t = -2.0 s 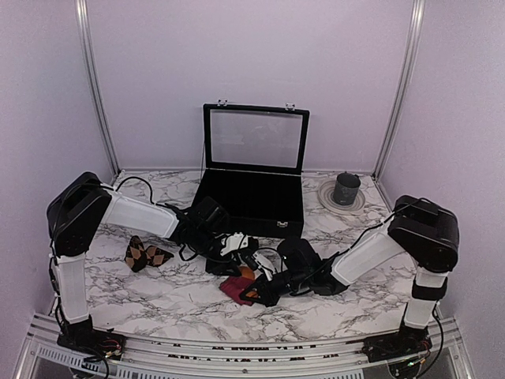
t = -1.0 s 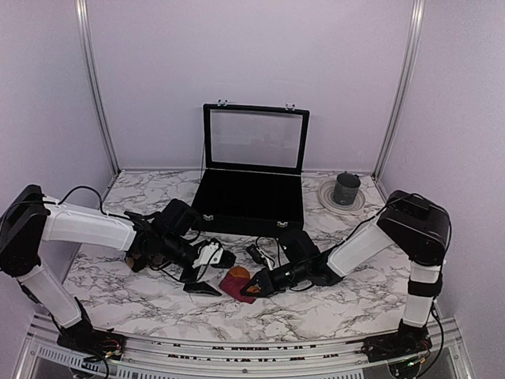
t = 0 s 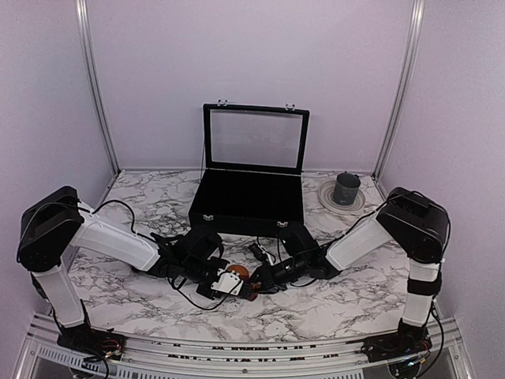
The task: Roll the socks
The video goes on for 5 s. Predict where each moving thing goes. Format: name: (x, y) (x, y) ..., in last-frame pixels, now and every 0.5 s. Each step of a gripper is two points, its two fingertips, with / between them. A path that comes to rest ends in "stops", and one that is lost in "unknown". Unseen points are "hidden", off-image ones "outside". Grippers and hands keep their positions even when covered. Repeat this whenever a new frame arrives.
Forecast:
red and orange sock: (239, 283) (235, 276) (227, 278) (219, 281) (215, 280) (210, 273) (207, 270) (204, 272) (200, 273) (193, 268) (192, 265)
robot's left gripper: (239, 287)/(237, 290) (235, 275)/(234, 278) (232, 267)/(231, 269) (224, 270)/(223, 272) (221, 270)/(220, 272) (222, 248)/(214, 267) (202, 213)/(195, 248) (195, 238)/(184, 268) (201, 252)/(191, 278) (204, 243)/(196, 269) (202, 237)/(191, 269)
robot's right gripper: (245, 291)/(247, 292) (261, 283)/(278, 270) (256, 257)/(278, 231) (230, 275)/(237, 252) (226, 277)/(229, 269) (223, 268)/(224, 266) (220, 265)/(221, 264) (219, 267)/(220, 266) (213, 268)/(213, 267) (204, 261)/(205, 261) (205, 257)/(206, 258)

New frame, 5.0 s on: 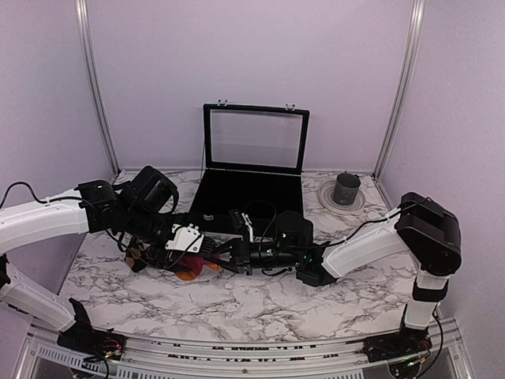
red and orange sock: (192, 265) (191, 263) (192, 258) (195, 248) (191, 251) (187, 255) (184, 250) (182, 249) (183, 247) (186, 242) (189, 238)
robot's left gripper: (202, 237)/(191, 269) (199, 238)/(190, 265) (200, 244)/(197, 254) (202, 244)/(201, 248) (202, 253)/(201, 257) (196, 260)/(194, 264) (200, 255)/(191, 270) (189, 229)/(181, 263) (187, 240)/(182, 264) (185, 240)/(185, 242) (191, 250)/(190, 253)
robot's right gripper: (205, 257)/(206, 258) (201, 258)/(202, 259) (200, 252)/(200, 254) (206, 243)/(211, 261) (192, 261)/(209, 234) (198, 252)/(199, 251) (195, 248)/(196, 247) (194, 245)/(194, 244) (192, 247)/(193, 247) (184, 242)/(190, 241) (182, 242)/(193, 235)

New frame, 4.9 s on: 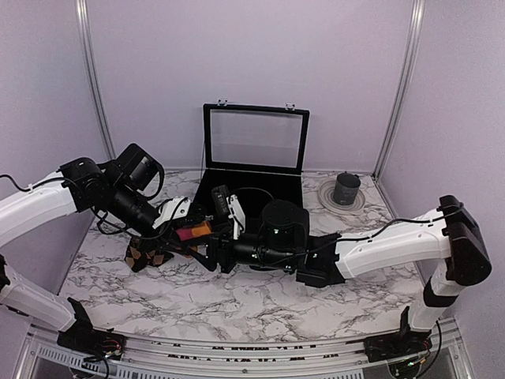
red and orange sock: (189, 238) (190, 240) (190, 233) (191, 229) (192, 228) (189, 238) (187, 241) (188, 241) (197, 222) (195, 210) (207, 183)
robot's left gripper: (191, 249)/(191, 252) (193, 246)/(186, 266) (188, 220)/(185, 248) (187, 223)/(186, 245) (187, 227)/(187, 232) (190, 254)/(188, 258) (186, 262)/(184, 265) (194, 246)/(179, 271) (193, 223)/(178, 232) (187, 213)/(186, 213) (199, 182)/(200, 183)
robot's right gripper: (182, 244)/(195, 236) (189, 238)/(190, 237) (190, 230)/(191, 230) (184, 232)/(186, 232) (184, 227)/(194, 234) (184, 239)/(197, 227) (180, 257)/(188, 236) (186, 242)/(187, 240) (204, 219)/(205, 217) (200, 208)/(201, 206) (223, 209)/(238, 199)

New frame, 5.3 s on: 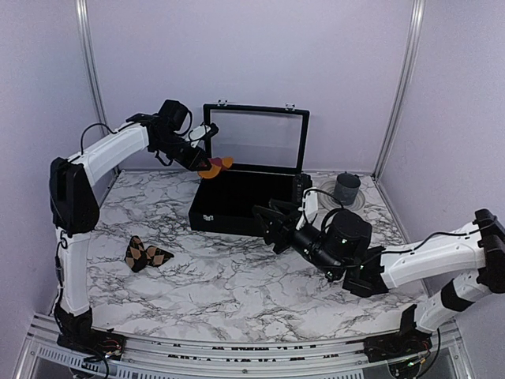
red and orange sock: (215, 167) (217, 173) (219, 178) (218, 179) (215, 184) (206, 194) hidden hidden hidden (201, 196) (201, 196)
black case with glass lid: (250, 177) (250, 177) (250, 177) (249, 178) (246, 181) (239, 189) stops
robot's left gripper: (207, 167)/(209, 168) (208, 177)/(210, 178) (210, 179)/(212, 180) (210, 181)/(211, 183) (205, 188)/(207, 190) (195, 197)/(196, 200) (197, 187)/(198, 196) (203, 197)/(203, 201) (208, 170)/(207, 194) (205, 166)/(208, 188) (123, 166)/(139, 187)
robot's right gripper: (253, 209)/(268, 203) (283, 224)/(295, 221) (270, 219)/(282, 217) (243, 210)/(252, 208) (233, 221)/(239, 220) (226, 235)/(232, 234) (234, 241)/(240, 241) (238, 238)/(245, 238) (242, 232)/(249, 232) (247, 233)/(255, 233) (269, 228)/(294, 227)

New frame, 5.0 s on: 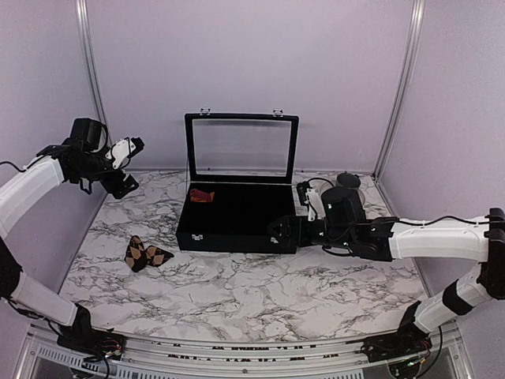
red and orange sock: (201, 196) (201, 196) (201, 196) (201, 196) (193, 191) hidden hidden hidden (189, 188) hidden hidden
brown argyle sock: (146, 255) (146, 256) (151, 261) (168, 271) (183, 273) (197, 270) (210, 266) (212, 263) (213, 260) (215, 253) (213, 251)
black case with glass lid: (239, 189) (239, 189) (239, 189) (239, 189) (229, 185) (223, 183) stops
robot's left gripper: (123, 166)/(139, 187) (134, 235)/(142, 250) (139, 248)/(139, 248) (165, 259)/(165, 260) (182, 258)/(182, 258) (202, 240)/(202, 240) (212, 246)/(212, 246) (218, 252)/(218, 253) (217, 236)/(217, 236) (216, 226)/(216, 226) (214, 224)/(214, 225)
robot's right gripper: (269, 228)/(294, 227) (295, 230)/(321, 233) (295, 245)/(315, 248) (283, 234)/(301, 237) (263, 229)/(277, 232) (262, 228)/(285, 225) (253, 255)/(272, 242) (236, 287)/(252, 258) (209, 286)/(229, 260) (210, 248)/(230, 240) (218, 241)/(222, 240)

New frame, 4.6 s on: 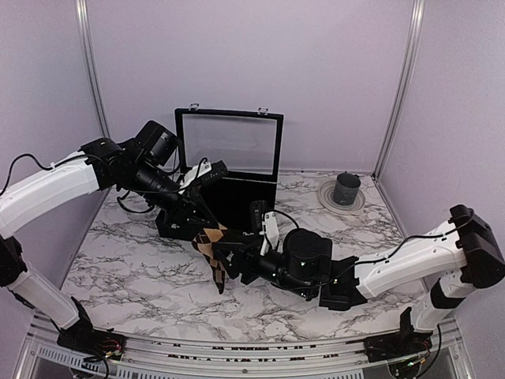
brown argyle sock: (215, 253) (213, 251) (188, 253) (258, 276) (268, 276) (277, 274) (272, 276) (270, 276) (268, 276) (267, 277) (267, 280)
robot's left gripper: (216, 224)/(216, 225) (212, 222)/(213, 230) (168, 205)/(173, 227) (194, 249)/(192, 270) (227, 269)/(220, 288) (248, 272)/(245, 284) (233, 283)/(231, 297) (232, 290)/(231, 305) (236, 277)/(233, 291) (231, 289)/(229, 297) (232, 296)/(229, 314)
robot's right gripper: (214, 245)/(231, 239) (219, 238)/(219, 237) (188, 225)/(188, 225) (272, 258)/(272, 258) (291, 267)/(291, 267) (308, 263)/(308, 263) (312, 262)/(315, 261) (307, 246)/(315, 244) (313, 265)/(313, 265) (307, 256)/(307, 256) (301, 240)/(303, 241)

